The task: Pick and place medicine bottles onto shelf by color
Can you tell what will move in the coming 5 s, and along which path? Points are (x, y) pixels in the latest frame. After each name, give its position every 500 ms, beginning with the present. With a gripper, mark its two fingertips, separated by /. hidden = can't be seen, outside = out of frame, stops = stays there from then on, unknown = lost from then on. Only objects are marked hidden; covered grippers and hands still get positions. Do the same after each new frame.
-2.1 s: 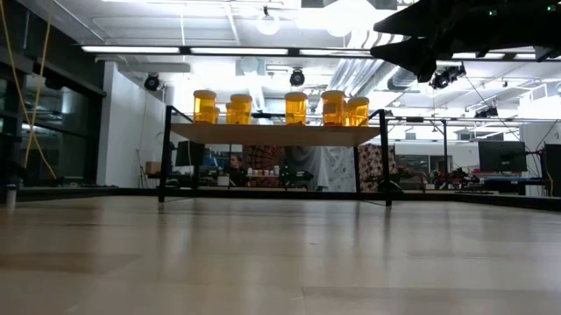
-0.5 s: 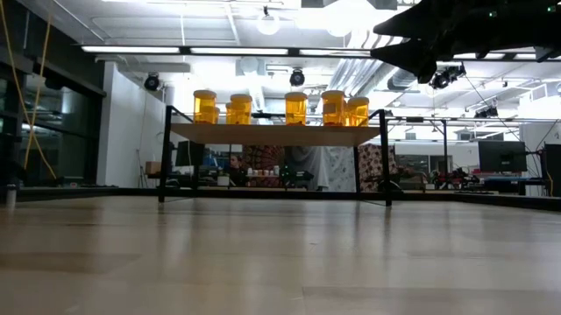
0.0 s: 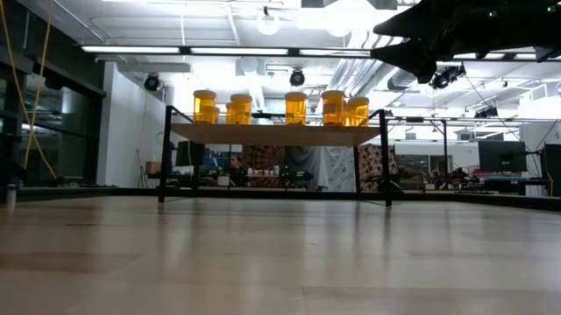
amber pill bottle with dark pills: hidden hidden (72, 51) (261, 56) (265, 95) (266, 102) (259, 107) (258, 108) (261, 108) stops
robot's left gripper: outside outside (84, 67)/(68, 31) (261, 52)/(271, 44) (262, 95)/(276, 91) (263, 98)/(277, 94) (255, 107)/(269, 105) (255, 110)/(269, 107) (259, 108)/(273, 105) (257, 101)/(275, 96) (263, 45)/(275, 28)

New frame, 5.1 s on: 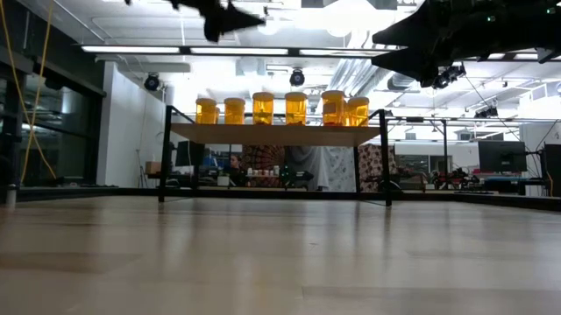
robot's left gripper: (265, 25)/(273, 4) (208, 9)/outside (170, 23)/outside (151, 52)/(139, 36) (142, 56)/(142, 56) (146, 61)/(145, 60) stops
robot's right gripper: (373, 40)/(371, 61) (373, 40)/(372, 61) (373, 40)/(372, 61) (373, 40)/(372, 61) (373, 38)/(372, 62) (393, 66)/(393, 70) (422, 61)/(422, 61) (431, 76)/(431, 76) (431, 104)/(431, 104) stops

